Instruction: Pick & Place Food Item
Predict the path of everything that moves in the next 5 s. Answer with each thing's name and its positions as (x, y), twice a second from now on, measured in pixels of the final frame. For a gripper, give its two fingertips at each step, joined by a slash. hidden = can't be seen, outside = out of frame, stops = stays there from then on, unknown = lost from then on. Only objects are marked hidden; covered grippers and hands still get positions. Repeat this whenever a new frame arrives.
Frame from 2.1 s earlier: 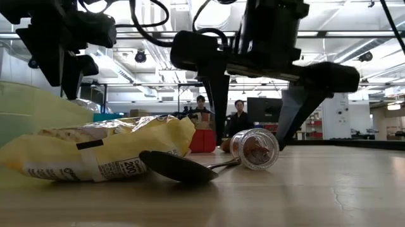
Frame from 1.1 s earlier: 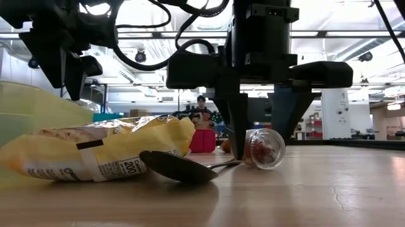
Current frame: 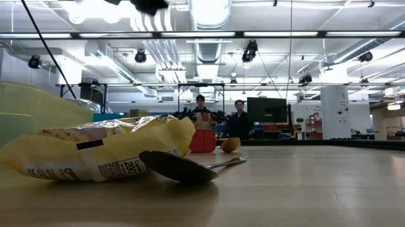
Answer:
robot's left gripper: (166, 7)/outside outside outside outside outside outside outside outside outside outside outside

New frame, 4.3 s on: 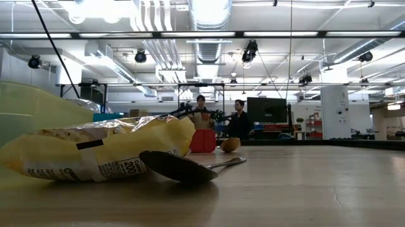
clear plastic jar: hidden hidden hidden (132, 65) (113, 82) hidden hidden hidden hidden hidden hidden
robot's left gripper: outside outside outside (160, 28)/(155, 17) (114, 74)/(118, 72) (85, 106)/(90, 107) (79, 121)/(86, 124) (77, 129)/(85, 131) (76, 131)/(84, 133) (74, 131)/(87, 134) (83, 119)/(96, 118)
robot's right gripper: outside outside outside outside outside outside outside outside outside outside outside/(261, 4)

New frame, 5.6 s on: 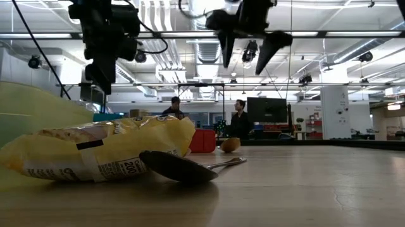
spoon with orange-brown bowl: (229, 145) (229, 145) (229, 145) (229, 145) (229, 145) (235, 145) (251, 146) (256, 146) (255, 146) (256, 143) (263, 130)
robot's left gripper: (108, 95)/(112, 83) (107, 79)/(103, 65) (101, 76)/(94, 61) (100, 76)/(94, 61) (101, 76)/(94, 61) (101, 76)/(94, 61) (101, 76)/(94, 61) (97, 76)/(91, 62) (95, 77)/(91, 62) (94, 77)/(93, 62) (95, 77)/(96, 61)
robot's right gripper: (228, 65)/(258, 72) (221, 118)/(251, 118) (221, 133)/(251, 132) (227, 144)/(257, 140) (224, 140)/(254, 137) (233, 148)/(262, 142) (239, 148)/(266, 140) (240, 154)/(256, 151) (246, 159)/(256, 158) (253, 159)/(254, 159) (257, 148)/(258, 148)

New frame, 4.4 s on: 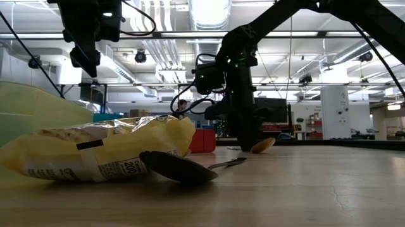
spoon with orange-brown bowl: (254, 146) (261, 132) (268, 118) (271, 96) (259, 61) (251, 58) (247, 56) (245, 54) (243, 51) (233, 52) (195, 57)
robot's left gripper: (94, 77)/(93, 62) (95, 77)/(95, 61) (97, 77)/(98, 61) (135, 59)/(145, 39) (173, 52)/(183, 28) (193, 56)/(202, 32) (207, 64)/(217, 41) (213, 55)/(218, 40) (215, 50)/(216, 49) (215, 46)/(216, 45) (174, 52)/(174, 51)
robot's right gripper: (251, 159)/(255, 158) (253, 151)/(253, 151) (258, 136)/(259, 136) (257, 97)/(257, 97) (243, 59)/(243, 60) (233, 57)/(233, 58) (228, 55)/(229, 56) (227, 56)/(228, 57) (227, 56)/(227, 56) (223, 52)/(230, 60) (216, 36)/(233, 56)

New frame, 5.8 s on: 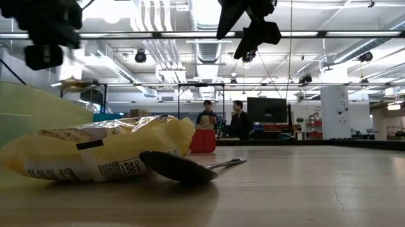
spoon with orange-brown bowl: (71, 78) (28, 70) (1, 44) hidden hidden hidden hidden hidden hidden hidden hidden
robot's left gripper: (81, 46)/(81, 45) (48, 31)/(47, 30) (11, 31)/(10, 31) outside outside outside outside (9, 150)/(8, 149) (14, 153)/(7, 150) (13, 152)/(6, 150) (4, 152)/outside
robot's right gripper: (221, 38)/(237, 57) (221, 38)/(237, 57) (221, 39)/(237, 57) (222, 36)/(237, 56) (226, 30)/(240, 51) (226, 30)/(240, 51) (240, 29)/(254, 50) outside outside/(271, 2) outside/(265, 15) outside/(266, 15)

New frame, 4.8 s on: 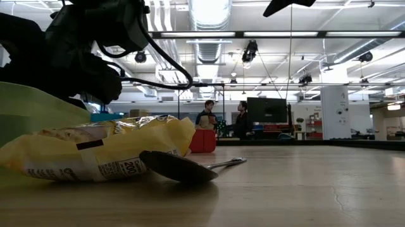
dark metal spoon: (190, 166) (190, 166) (190, 166) (190, 166) (190, 166) (190, 166) (190, 166) (183, 166) (220, 154) (228, 59) (224, 12)
yellow snack bag: (100, 149) (100, 149) (100, 149) (100, 149) (100, 149) (100, 149) (100, 149) (97, 146) (108, 145) (117, 147) (119, 147)
robot's left gripper: (9, 152)/outside (16, 132)/outside (76, 74)/(80, 51) (71, 69)/(81, 52) (77, 66)/(85, 50) (60, 76)/(66, 65) (54, 76)/(59, 62) (59, 70)/(64, 54) (59, 69)/(64, 54) (72, 67)/(78, 51) (122, 40)/(130, 20)
robot's right gripper: outside/(265, 15) outside/(267, 9) outside/(263, 4) (283, 14)/(251, 37) (279, 49)/(231, 68) (243, 114)/(212, 118) (229, 148)/(211, 145) (227, 170)/(219, 168) (256, 159)/(255, 159) (277, 83)/(276, 84) (218, 7)/(218, 8)

